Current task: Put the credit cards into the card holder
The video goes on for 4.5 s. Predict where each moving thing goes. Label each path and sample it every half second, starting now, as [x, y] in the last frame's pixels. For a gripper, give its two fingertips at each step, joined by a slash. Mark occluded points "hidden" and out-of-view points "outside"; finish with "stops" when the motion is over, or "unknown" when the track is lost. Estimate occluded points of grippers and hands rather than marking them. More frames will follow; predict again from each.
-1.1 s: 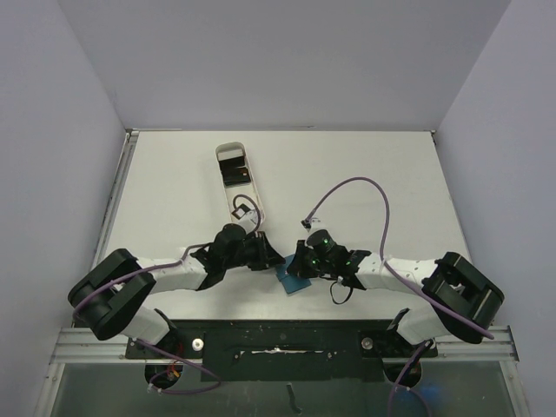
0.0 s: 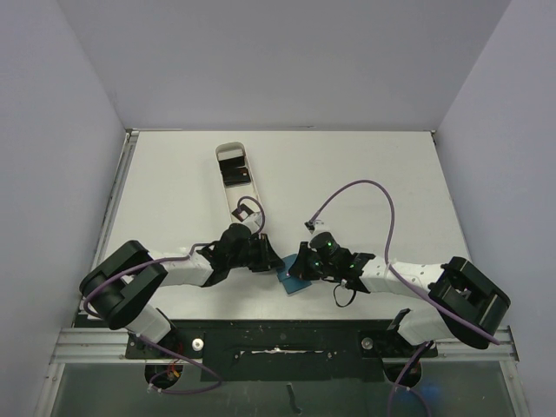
robot's left gripper: [283, 264]/[284, 264] [288, 268]/[288, 268] [288, 271]/[288, 271] [288, 273]/[288, 273] [288, 273]/[288, 273] [288, 272]/[288, 272] [265, 234]/[284, 234] [227, 214]/[247, 217] [225, 234]/[246, 238] [225, 234]/[246, 237]
robot's right gripper: [290, 271]/[290, 271] [291, 271]/[291, 271] [291, 271]/[291, 271] [290, 271]/[290, 271] [291, 271]/[291, 271] [290, 271]/[291, 271] [283, 236]/[307, 235] [320, 223]/[348, 225] [333, 229]/[362, 237] [335, 228]/[363, 237]

